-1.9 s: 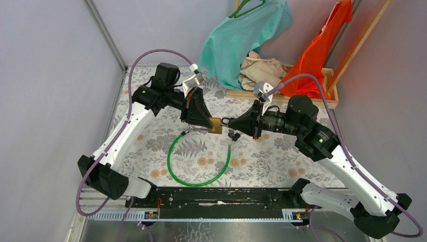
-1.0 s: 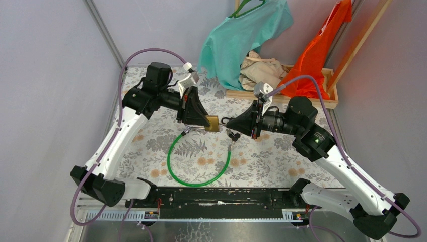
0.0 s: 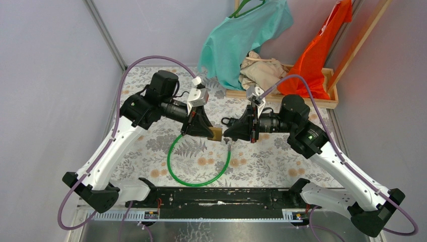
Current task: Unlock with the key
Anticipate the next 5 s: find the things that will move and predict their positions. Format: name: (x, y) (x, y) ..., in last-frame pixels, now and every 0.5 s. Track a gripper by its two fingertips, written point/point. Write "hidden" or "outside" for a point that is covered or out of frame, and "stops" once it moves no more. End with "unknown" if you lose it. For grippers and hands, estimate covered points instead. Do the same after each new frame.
brass padlock with long shackle: (209, 133) (213, 125) (210, 123) (209, 125) (209, 125) (209, 125) (206, 122) (207, 126) stops
robot's left gripper: (216, 133)/(216, 135) (220, 125)/(220, 128) (217, 120)/(217, 123) (216, 122)/(216, 124) (216, 123)/(216, 126) (216, 123)/(216, 126) (212, 120)/(212, 124) (208, 120)/(208, 124) (215, 129)/(215, 131) (215, 127)/(215, 129) (214, 120)/(214, 125)
robot's right gripper: (224, 133)/(224, 133) (222, 137)/(224, 124) (224, 138)/(227, 126) (224, 137)/(227, 125) (228, 127)/(230, 115) (224, 123)/(224, 123) (220, 121)/(220, 121) (217, 123)/(218, 120) (222, 128)/(223, 114) (217, 124)/(217, 117) (215, 121)/(215, 120)

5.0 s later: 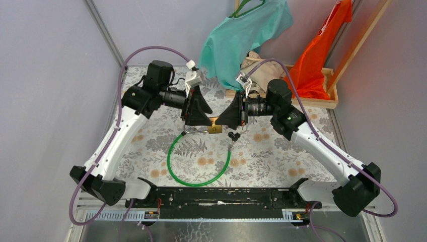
brass padlock with long shackle: (208, 128) (210, 123) (209, 121) (209, 120) (211, 125) (210, 137) (208, 141) stops
robot's left gripper: (213, 112)/(213, 123) (201, 121)/(200, 136) (195, 123)/(195, 125) (192, 106)/(195, 121) (182, 108)/(190, 126) (174, 99)/(186, 114) (177, 103)/(188, 119) (177, 102)/(189, 117) (176, 104)/(189, 117) (175, 109)/(188, 123) (177, 112)/(189, 125)
robot's right gripper: (216, 121)/(216, 120) (218, 118)/(218, 118) (216, 117)/(216, 117) (214, 117)/(215, 118) (219, 122)/(220, 122) (214, 138)/(215, 138) (210, 139)/(219, 140) (221, 126)/(237, 124) (232, 135)/(243, 133) (233, 135)/(236, 135) (233, 132)/(233, 132)

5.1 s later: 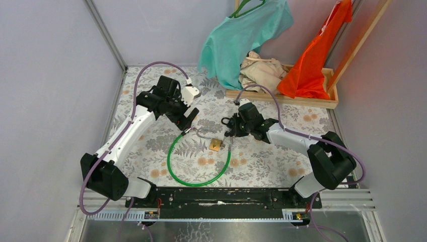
black-headed keys on a ring: (228, 135) (225, 134) (218, 134) (215, 131) (213, 129) (212, 129) (212, 131) (211, 134) (207, 138) (207, 140) (209, 143)
robot's left gripper: (178, 113)/(190, 126) (195, 128)/(202, 141) (210, 133)/(210, 145) (213, 136)/(210, 147) (213, 137)/(209, 147) (213, 139)/(208, 148) (210, 143)/(210, 144) (209, 143)/(209, 143) (203, 145)/(203, 145) stops
robot's right gripper: (233, 131)/(233, 131) (226, 133)/(226, 133) (221, 128)/(221, 128) (218, 125)/(218, 125) (215, 123)/(215, 123) (215, 123)/(215, 123) (214, 125)/(214, 125) (218, 128)/(221, 127) (215, 130)/(218, 122) (207, 140)/(208, 133) (205, 138)/(206, 136)

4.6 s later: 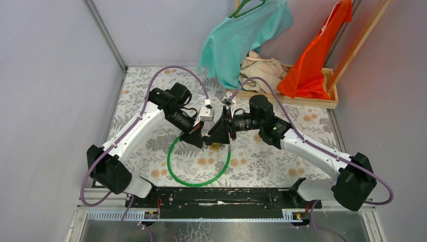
black-headed keys on a ring: (207, 140) (210, 144) (213, 149) (214, 149) (214, 146) (215, 146) (214, 147) (215, 147) (221, 146) (231, 150) (237, 153)
robot's left gripper: (203, 147)/(203, 147) (204, 147)/(204, 147) (204, 145)/(204, 147) (205, 140)/(203, 152) (208, 144)/(207, 146) (206, 144)/(206, 144) (206, 147)/(206, 147) (206, 147)/(206, 147) (205, 133)/(205, 149) (206, 119)/(209, 138) (214, 112)/(217, 127)
robot's right gripper: (207, 140)/(208, 133) (206, 138)/(206, 136) (209, 138)/(209, 138) (214, 140)/(214, 140) (213, 135)/(213, 135) (213, 141)/(215, 130) (211, 141)/(211, 133) (212, 139)/(212, 139) (219, 139)/(219, 139) (230, 142)/(230, 142) (238, 146)/(238, 146)

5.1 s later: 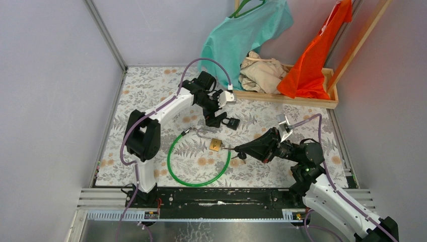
black-headed keys on a ring: (238, 154) (246, 155) (252, 157) (254, 156) (256, 153) (253, 148) (250, 144) stops
robot's left gripper: (217, 111)/(219, 126) (223, 114)/(222, 129) (230, 114)/(226, 129) (235, 118)/(232, 128) (223, 112)/(220, 123) (203, 118)/(199, 132) (205, 125)/(199, 137) (189, 144)/(187, 155) (182, 141)/(181, 159) (177, 147)/(172, 161) (175, 154)/(171, 161)
robot's right gripper: (239, 146)/(239, 146) (245, 144)/(245, 144) (253, 148)/(253, 148) (256, 146)/(256, 146) (257, 144)/(257, 144) (252, 137)/(252, 137) stops

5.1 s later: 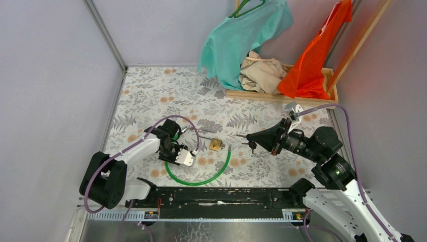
black-headed keys on a ring: (250, 143) (251, 143) (251, 143) (252, 144) (253, 145) (254, 146) (256, 146) (258, 148) (258, 148) (258, 147) (254, 143)
robot's left gripper: (173, 154)/(170, 160) (172, 153)/(172, 153) (180, 154)/(180, 155) (186, 150)/(186, 151) (190, 146)/(189, 151) (194, 142)/(189, 155) (194, 143)/(185, 155) (193, 143)/(185, 152) (188, 145)/(185, 150) (188, 146)/(185, 151) (191, 136)/(191, 141)
robot's right gripper: (250, 135)/(250, 135) (251, 134)/(251, 134) (251, 134)/(251, 134) (253, 135)/(253, 135) (255, 137)/(255, 137) (255, 138)/(255, 138) (258, 138)/(258, 138) (260, 139)/(260, 139) (260, 139)/(260, 139) (260, 138)/(260, 138) (256, 135)/(256, 135)

